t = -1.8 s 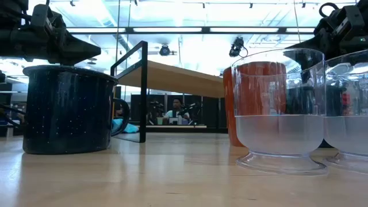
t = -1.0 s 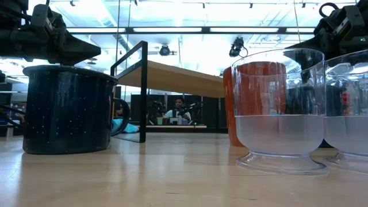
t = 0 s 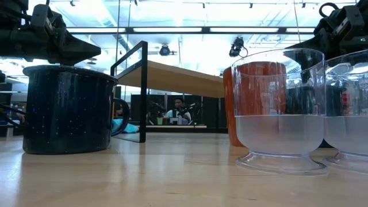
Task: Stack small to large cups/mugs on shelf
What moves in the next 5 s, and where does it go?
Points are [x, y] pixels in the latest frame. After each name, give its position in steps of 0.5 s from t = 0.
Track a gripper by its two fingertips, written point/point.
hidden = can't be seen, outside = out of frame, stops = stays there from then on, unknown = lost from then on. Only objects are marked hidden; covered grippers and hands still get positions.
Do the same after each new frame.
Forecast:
robot's left gripper: [100, 52]/[100, 51] [100, 52]/[100, 50] [100, 52]/[100, 50] [100, 52]/[100, 50] [100, 39]/[100, 37] stops
robot's right gripper: [284, 52]/[283, 55] [284, 52]/[283, 55] [284, 52]/[283, 55] [283, 46]/[282, 49] [286, 24]/[284, 28] [284, 17]/[282, 21] [293, 21]/[290, 26] outside/[302, 11] outside outside outside

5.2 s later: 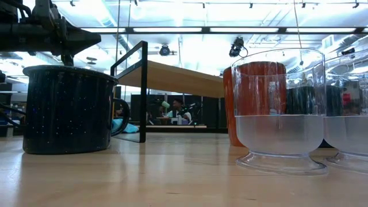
purple faceted tumbler: hidden hidden hidden hidden hidden [221, 13] [214, 28] [217, 43] [218, 45] [216, 47] [214, 48]
robot's right gripper: outside outside outside outside outside outside [217, 20]/[217, 21] [224, 39]/[224, 39] [224, 40]/[224, 41] [212, 42]/[214, 44] [210, 31]/[213, 37]

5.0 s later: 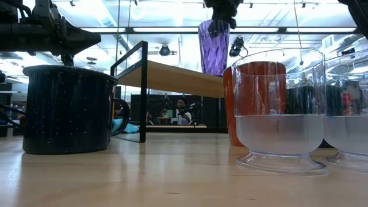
purple faceted tumbler: [214, 48] [214, 48] [214, 48] [213, 48] [211, 47] [207, 45] [200, 41] [192, 38] [189, 36] [181, 33] [174, 30]
robot's right gripper: [210, 31]/[213, 37] [232, 27]/[235, 32] [237, 44]/[240, 46] [233, 64]/[235, 66] [225, 74]/[227, 77] [215, 73]/[217, 76] [208, 68]/[210, 71] [200, 64]/[203, 68] [198, 61]/[202, 65] [187, 68]/[193, 72] [180, 64]/[186, 68]

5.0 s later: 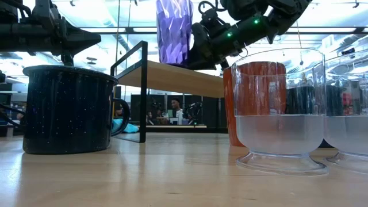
purple faceted tumbler: [174, 30] [171, 29] [168, 28] [166, 27] [164, 26] [163, 26] stops
robot's right gripper: [180, 64]/[186, 68] [177, 57]/[183, 62] [175, 52]/[180, 58] [174, 50]/[180, 56] [172, 43]/[177, 50] [184, 53]/[188, 59] [188, 53]/[190, 58] [178, 58]/[182, 63] [179, 57]/[182, 61] [177, 56]/[181, 60] [175, 50]/[178, 55]

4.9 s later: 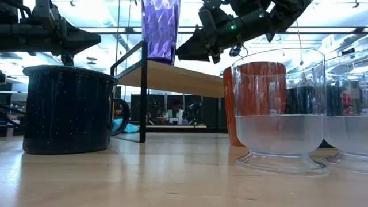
robot's right gripper: [176, 53]/[179, 57] [174, 47]/[177, 52] [175, 49]/[178, 54] [180, 47]/[181, 53] [176, 30]/[176, 38] [177, 31]/[176, 39] [198, 40]/[194, 48] [236, 42]/[231, 52] [267, 32]/[256, 44] [281, 66]/[267, 73] [272, 72]/[265, 75]

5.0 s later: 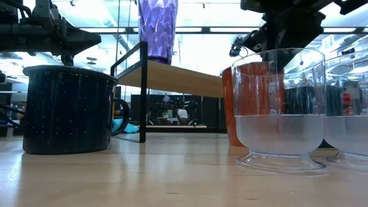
red ceramic cup: [254, 103] [248, 96] [243, 89] [236, 65] [223, 33] [214, 35] [210, 46] [208, 49] [207, 50] stops
robot's right gripper: [272, 72]/[265, 75] [260, 76]/[259, 76] [250, 55]/[250, 55] [245, 28]/[244, 29] outside [221, 10]/[221, 11] [215, 28]/[215, 28] [213, 28]/[212, 29] [211, 27]/[210, 29] [207, 31]/[206, 32] [203, 26]/[201, 28]

